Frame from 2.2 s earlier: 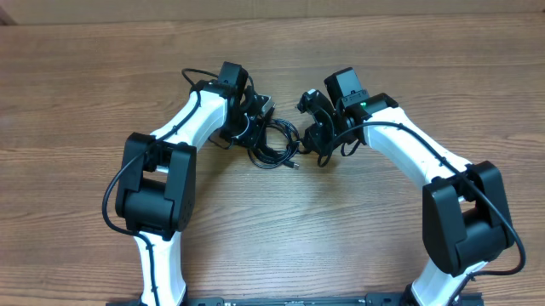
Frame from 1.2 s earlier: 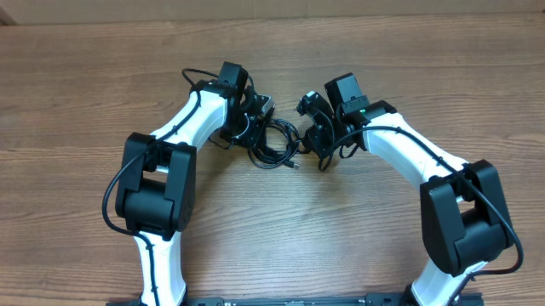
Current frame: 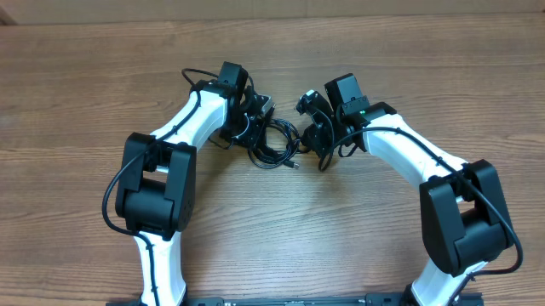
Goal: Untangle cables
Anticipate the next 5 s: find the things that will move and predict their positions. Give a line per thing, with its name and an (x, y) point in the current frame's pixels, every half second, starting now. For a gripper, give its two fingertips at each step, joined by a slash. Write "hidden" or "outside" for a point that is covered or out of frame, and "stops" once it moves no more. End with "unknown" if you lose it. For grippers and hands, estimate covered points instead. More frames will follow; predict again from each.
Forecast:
robot's right gripper: (304, 142)/(309, 137) (304, 142)/(310, 137) (304, 141)/(309, 137) (304, 141)/(310, 136) (306, 141)/(310, 139) (310, 143)/(310, 143) (313, 136)/(313, 136) (360, 122)/(362, 123) (313, 143)/(322, 139) (306, 142)/(315, 135) (306, 143)/(312, 138)

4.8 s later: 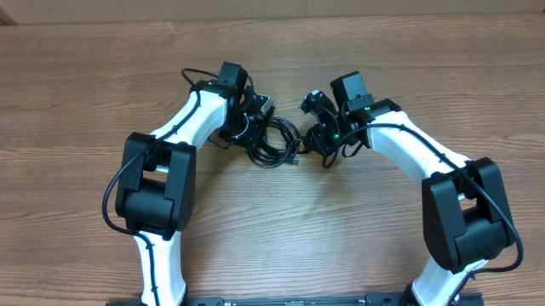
robot's right gripper: (307, 143)/(313, 138) (306, 142)/(310, 138) (308, 141)/(308, 141) (327, 122)/(327, 122) (313, 138)/(325, 135) (312, 142)/(320, 137) (308, 143)/(315, 138) (305, 141)/(309, 138) (311, 140)/(311, 140) (326, 126)/(326, 126) (317, 137)/(325, 135)

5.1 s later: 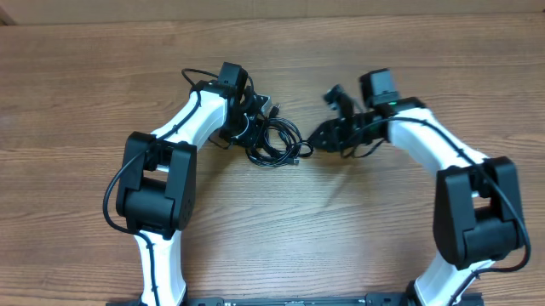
black tangled cable bundle: (277, 141) (277, 141) (276, 141) (276, 141) (275, 140) (274, 140) (274, 139) (274, 139) (280, 138) (297, 141) (298, 148)
robot's right gripper: (310, 143)/(320, 139) (309, 139)/(315, 136) (308, 143)/(312, 141) (309, 142)/(313, 140) (310, 145)/(314, 142) (306, 137)/(314, 132) (304, 137)/(307, 134) (303, 140)/(306, 137) (313, 133)/(313, 133) (333, 123)/(333, 123) (336, 121)/(336, 121)

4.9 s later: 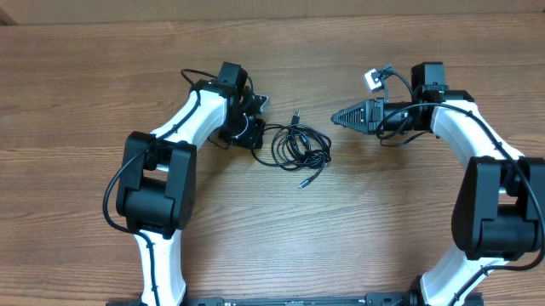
black tangled cable bundle: (297, 148) (300, 148) (301, 149) (287, 145) (263, 145) (255, 149) (255, 149) (256, 150) (257, 157) (266, 163) (276, 164)
robot's left gripper: (255, 144)/(259, 145) (264, 131)/(277, 133) (284, 127)/(298, 132) (273, 128)/(278, 129) (226, 144)/(227, 144) (237, 122)/(245, 125) (283, 120)/(287, 125) (268, 113)/(273, 117) (248, 119)/(254, 121) (243, 156)/(250, 157) (251, 158)/(259, 158)
robot's right gripper: (335, 119)/(335, 119) (338, 130)/(342, 132) (345, 134)/(351, 137) (323, 145)/(332, 147) (294, 138)/(313, 142) (301, 135)/(320, 143) (310, 146)/(330, 156) (299, 151)/(319, 159) (262, 160)/(272, 163) (270, 162)/(278, 165) (280, 149)/(290, 152)

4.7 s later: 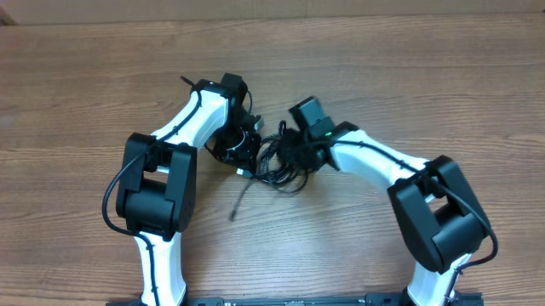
black tangled cable bundle: (276, 164) (276, 164) (275, 163) (275, 163) (275, 163) (274, 163) (274, 149) (274, 137) (276, 146) (281, 152) (283, 154)
robot's left gripper: (247, 168)/(254, 169) (258, 125)/(264, 125) (266, 113)/(276, 112) (272, 121)/(282, 120) (279, 119)/(288, 119) (277, 127)/(279, 127) (280, 122)/(280, 122) (273, 101)/(274, 101) (274, 114)/(274, 114) (285, 121)/(285, 120) (285, 122)/(285, 122)
robot's right gripper: (281, 154)/(288, 157) (277, 148)/(287, 152) (294, 149)/(301, 152) (289, 155)/(296, 157) (289, 155)/(296, 157) (289, 155)/(296, 157) (292, 155)/(295, 156) (291, 154)/(297, 156) (289, 141)/(302, 141) (277, 142)/(285, 136) (279, 133)/(286, 128)

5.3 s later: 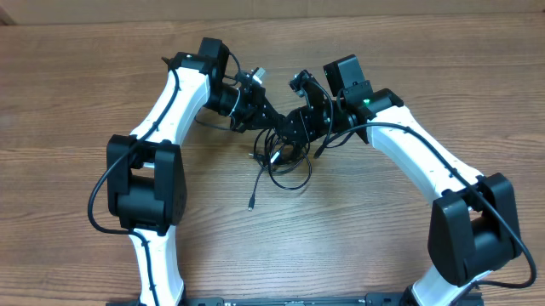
black tangled cable bundle: (280, 154) (278, 153) (278, 151) (277, 149) (278, 148) (277, 149) (279, 150) (288, 150) (295, 151) (284, 152) (280, 152)
robot's left gripper: (283, 123)/(283, 123) (282, 123)/(283, 123) (283, 123)/(283, 123) (286, 121)/(286, 121) (285, 120)/(285, 120) (285, 120)/(285, 119) (285, 119)/(285, 119) (287, 118)/(287, 118) (284, 122)/(284, 122) (270, 127)/(270, 127) (271, 127)/(271, 127)
robot's right gripper: (281, 130)/(287, 127) (285, 131)/(292, 128) (284, 130)/(292, 127) (290, 128)/(301, 123) (285, 126)/(297, 120) (284, 127)/(294, 118) (283, 128)/(283, 128) (288, 127)/(288, 127) (307, 119)/(307, 119) (320, 107)/(320, 107) (310, 117)/(316, 114)

